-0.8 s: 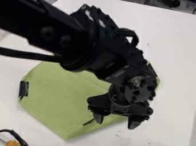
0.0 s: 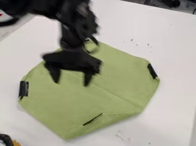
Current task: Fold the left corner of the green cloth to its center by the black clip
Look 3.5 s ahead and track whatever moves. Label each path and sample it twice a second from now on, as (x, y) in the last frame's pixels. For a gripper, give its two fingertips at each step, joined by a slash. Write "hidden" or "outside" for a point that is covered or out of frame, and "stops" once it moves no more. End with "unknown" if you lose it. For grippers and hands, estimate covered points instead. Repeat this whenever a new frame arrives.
green cloth with black clips: (87, 87) (87, 87) (87, 87) (86, 87) (84, 87) (86, 88) (93, 87) (100, 87)
black robot gripper: (57, 83)/(86, 86) (25, 79)/(50, 79) (6, 84)/(30, 82) (12, 90)/(31, 89) (19, 89)/(24, 89) (29, 77)/(34, 77) (65, 82)/(70, 83) (92, 85)/(101, 86)

